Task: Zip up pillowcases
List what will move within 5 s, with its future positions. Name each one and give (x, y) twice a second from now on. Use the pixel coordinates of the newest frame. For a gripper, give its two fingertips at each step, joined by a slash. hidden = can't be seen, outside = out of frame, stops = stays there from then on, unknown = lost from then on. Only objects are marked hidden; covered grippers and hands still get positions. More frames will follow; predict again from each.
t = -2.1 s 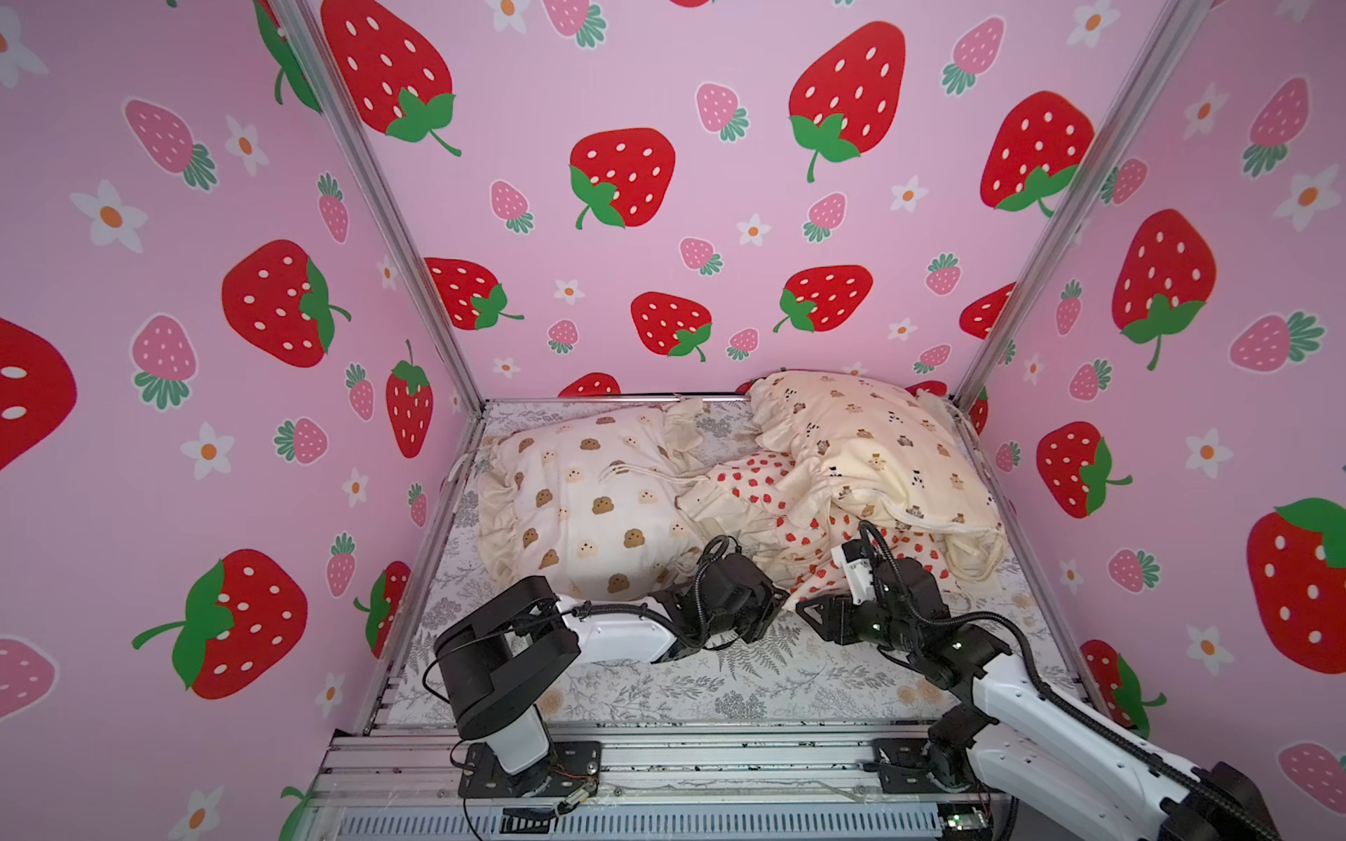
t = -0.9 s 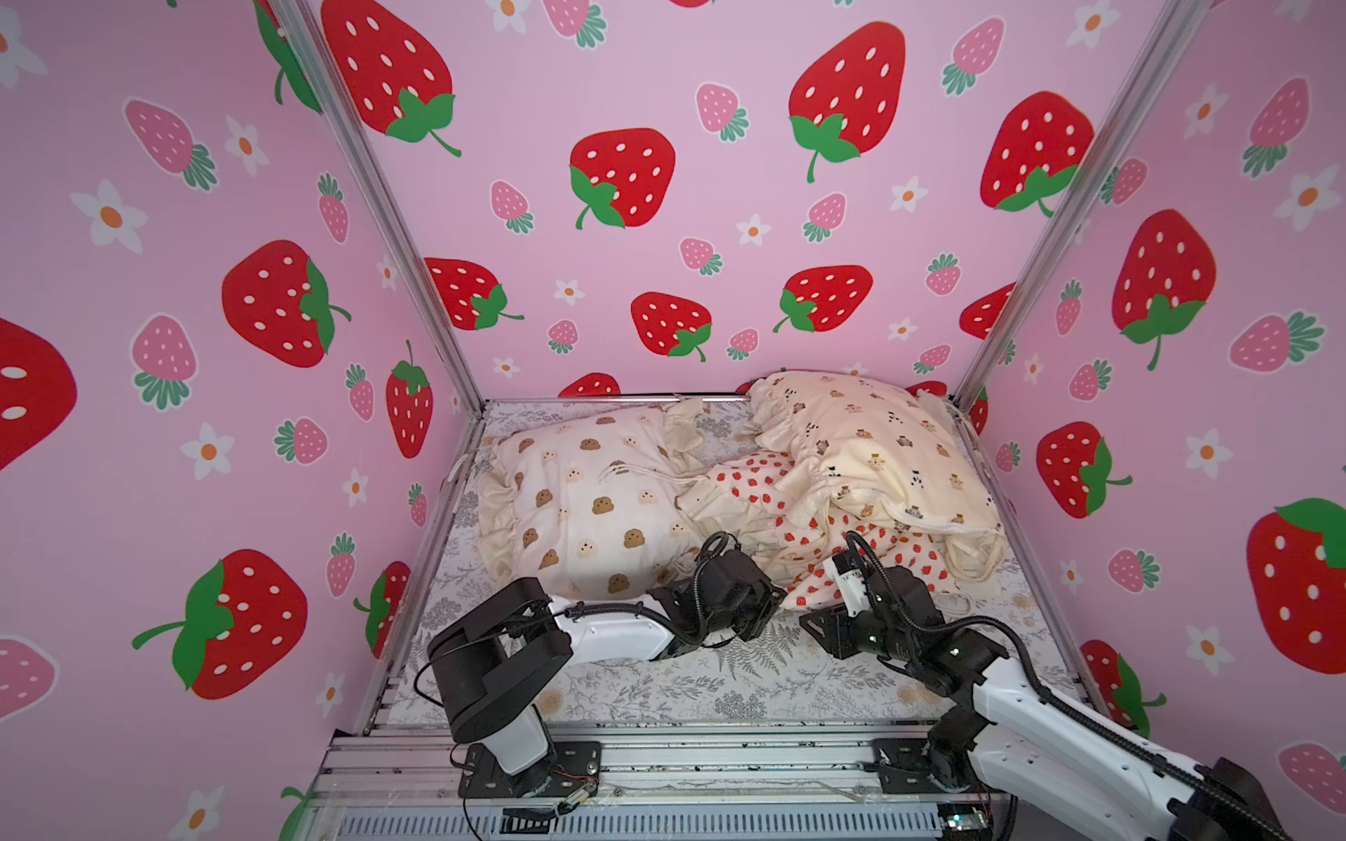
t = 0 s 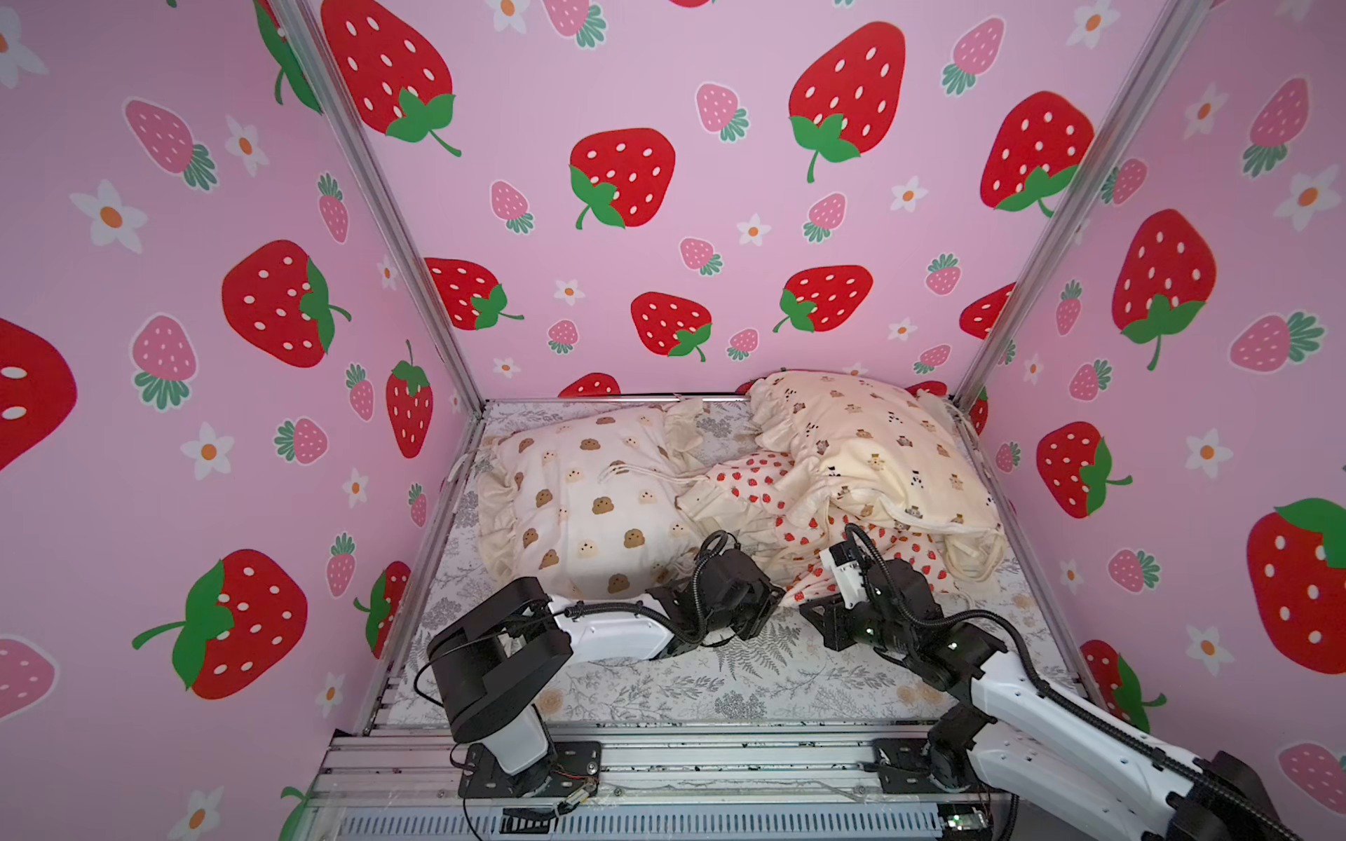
left gripper: (784, 591)/(778, 599) (784, 589)/(778, 597) (774, 570)/(768, 578) (744, 545)/(740, 554) (747, 543)/(742, 552) (761, 540)/(755, 553) (710, 533)/(708, 555) (611, 548)/(613, 573) (564, 571)/(559, 589) (541, 588)/(533, 602) (540, 580)/(531, 594)
right gripper: (797, 606)/(801, 612) (801, 603)/(805, 610) (818, 599)/(820, 608) (868, 600)/(870, 608) (904, 591)/(906, 599) (911, 570)/(914, 582) (862, 559)/(865, 580) (771, 563)/(773, 588) (704, 536)/(708, 561) (671, 526)/(675, 550) (667, 516)/(671, 538)

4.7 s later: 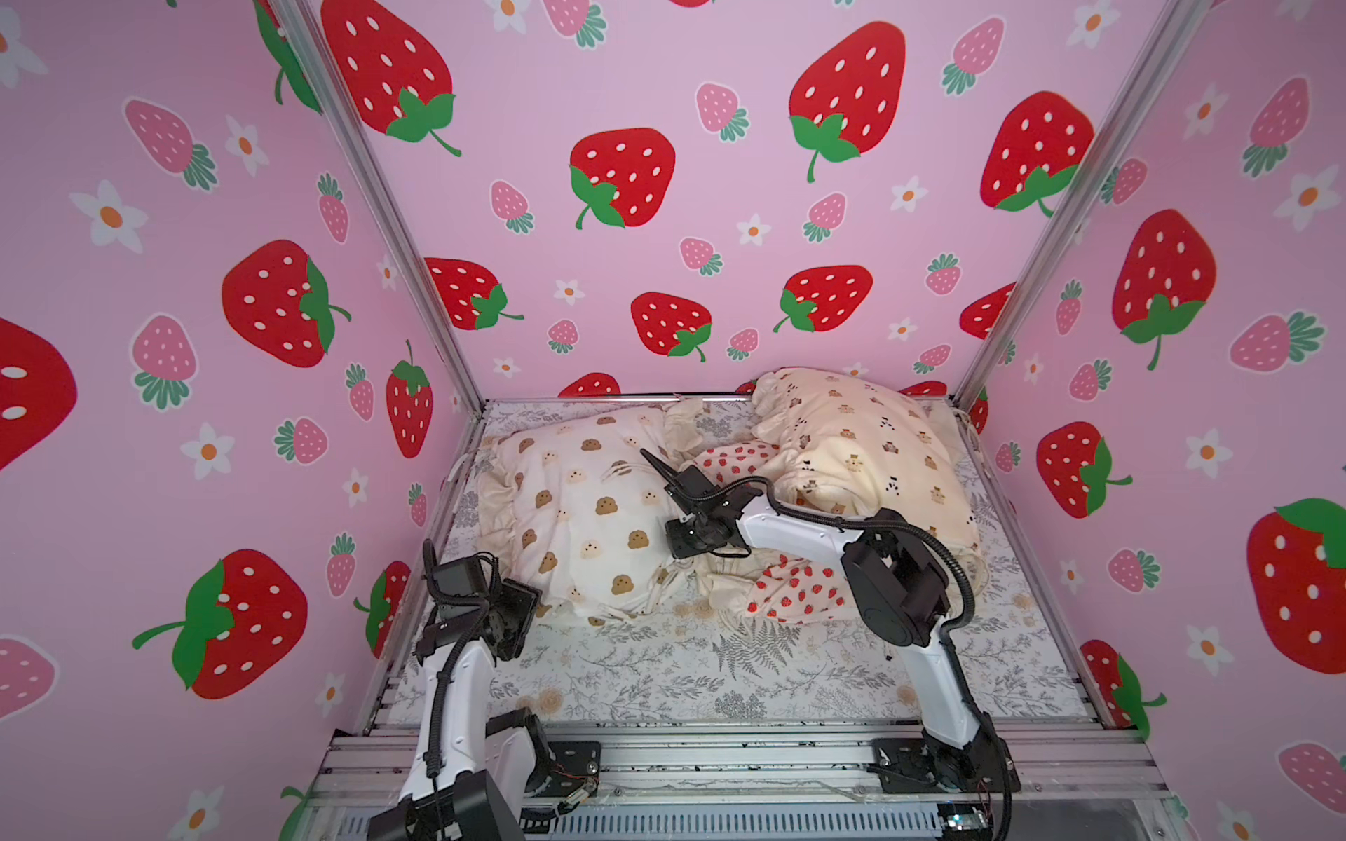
white pillow with brown bear print: (593, 509) (593, 505) (623, 507) (628, 511) stops
left gripper: (541, 593)/(532, 606) (539, 568)/(530, 584) (541, 559)/(534, 576) (581, 589)/(574, 605) (602, 620)/(591, 635) (605, 620)/(594, 635) (604, 616)/(594, 631) (600, 611)/(592, 625) (595, 604)/(587, 619) stops
right gripper: (669, 528)/(673, 551) (665, 505)/(670, 526) (713, 460)/(715, 479) (726, 479)/(728, 498) (730, 490)/(732, 509) (730, 492)/(732, 510) (731, 496)/(733, 515) (740, 498)/(743, 517) (714, 538)/(721, 559) (665, 594)/(676, 614) (631, 623)/(644, 638)

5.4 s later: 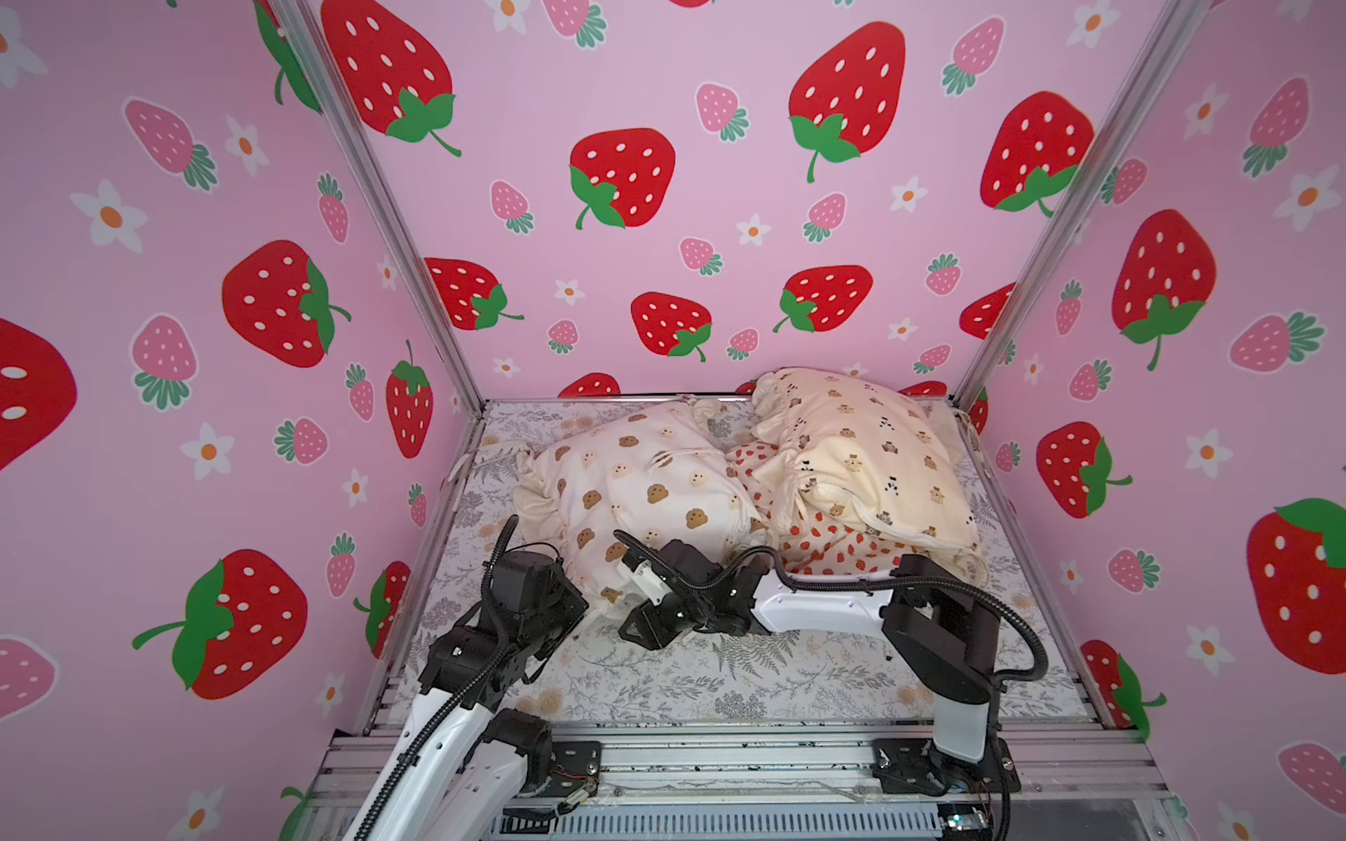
left gripper: (587, 603)/(578, 616) (587, 608)/(579, 621) (587, 610)/(581, 623) (589, 612)/(581, 624) (589, 613)/(581, 625) (591, 615)/(582, 628) (607, 607)/(601, 620) (614, 600)/(608, 613) (609, 600)/(603, 613) (614, 590)/(607, 602) (619, 588)/(613, 598)
right gripper: (618, 629)/(631, 639) (619, 618)/(627, 627) (615, 613)/(623, 621) (613, 609)/(621, 618) (616, 608)/(624, 617) (621, 609)/(630, 620) (625, 608)/(632, 619) (619, 610)/(628, 620) (619, 612)/(628, 621) (629, 608)/(632, 616) (635, 588)/(637, 594)

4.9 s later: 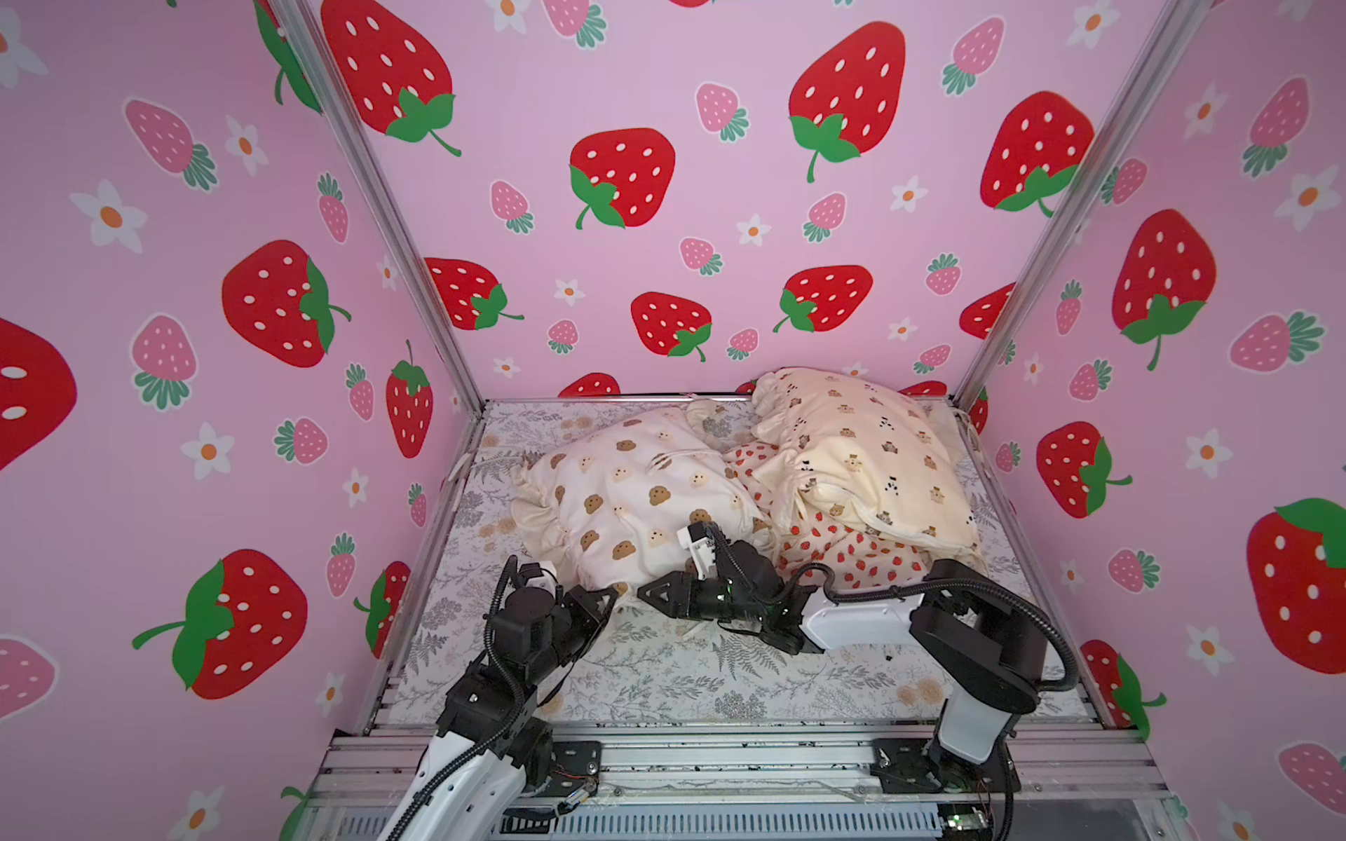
left gripper: (618, 589)/(612, 599) (620, 582)/(616, 591) (623, 572)/(623, 580) (625, 572)/(625, 578) (625, 572)/(625, 578) (626, 572)/(625, 578) (627, 572)/(625, 578) (625, 573)/(623, 580) (617, 570)/(615, 578) (593, 561)/(591, 570) (548, 542)/(546, 552)
right gripper: (635, 589)/(637, 595) (631, 582)/(633, 589) (627, 580)/(629, 589) (631, 577)/(633, 585) (633, 573)/(635, 580) (635, 571)/(637, 577) (635, 566)/(637, 572) (640, 570)/(642, 576) (645, 566)/(647, 573) (655, 557)/(657, 565) (657, 535)/(659, 544)

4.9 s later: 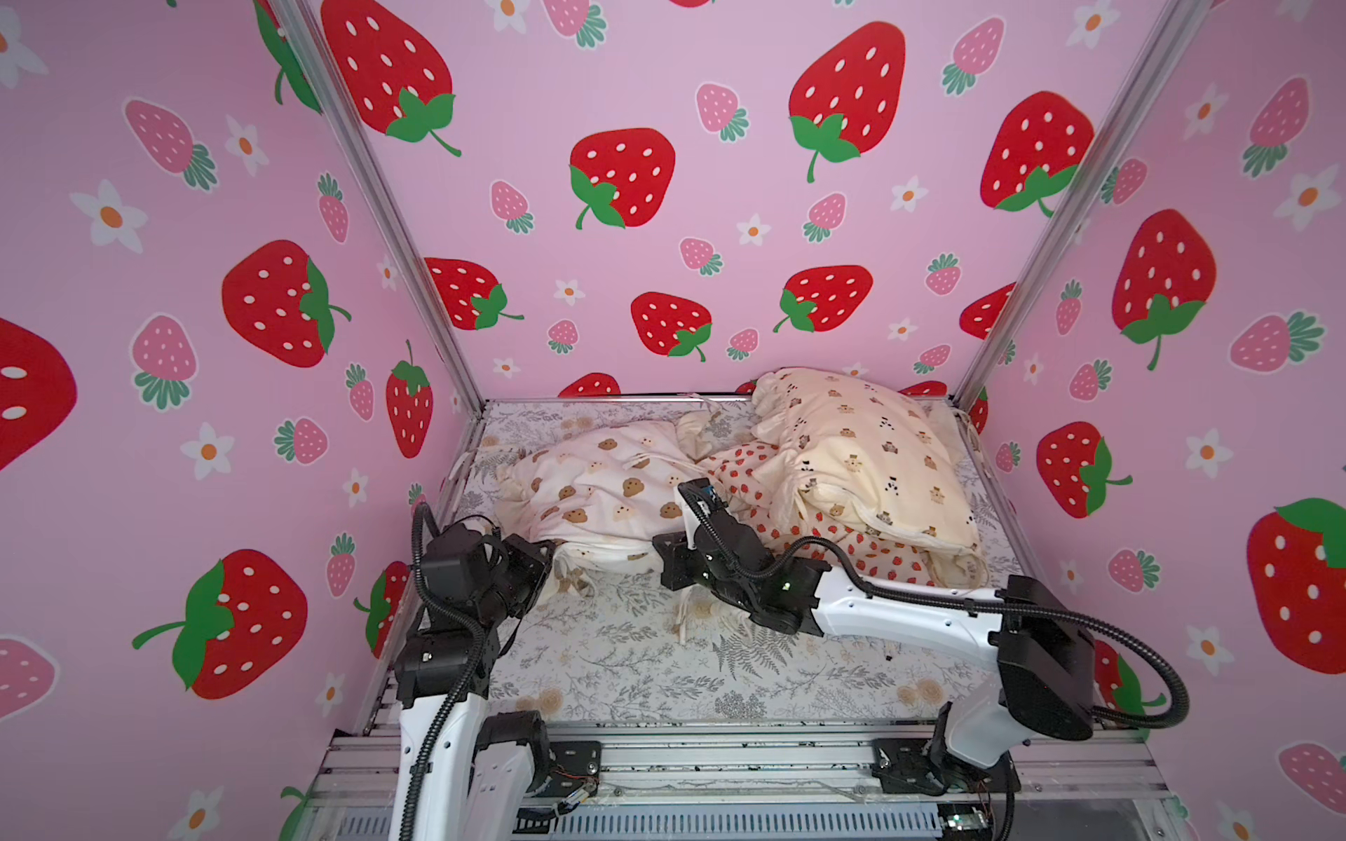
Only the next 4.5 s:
white pillow with brown bear print: (614, 494) (606, 494) (601, 492) (601, 488) (610, 488) (617, 516) stops
left gripper: (553, 542)/(551, 553) (527, 541)/(525, 550) (504, 542)/(502, 550) (495, 542)/(493, 551) (530, 544)/(526, 554) (532, 550)/(543, 569) (520, 524)/(538, 550) (509, 542)/(567, 546) (510, 538)/(580, 534) (507, 532)/(579, 526)
right gripper: (652, 538)/(654, 547) (679, 523)/(681, 533) (698, 510)/(700, 520) (710, 497)/(712, 507) (718, 484)/(720, 495) (724, 468)/(733, 497) (875, 461)/(867, 497) (925, 529)/(919, 558) (913, 521)/(911, 549) (896, 521)/(892, 546)

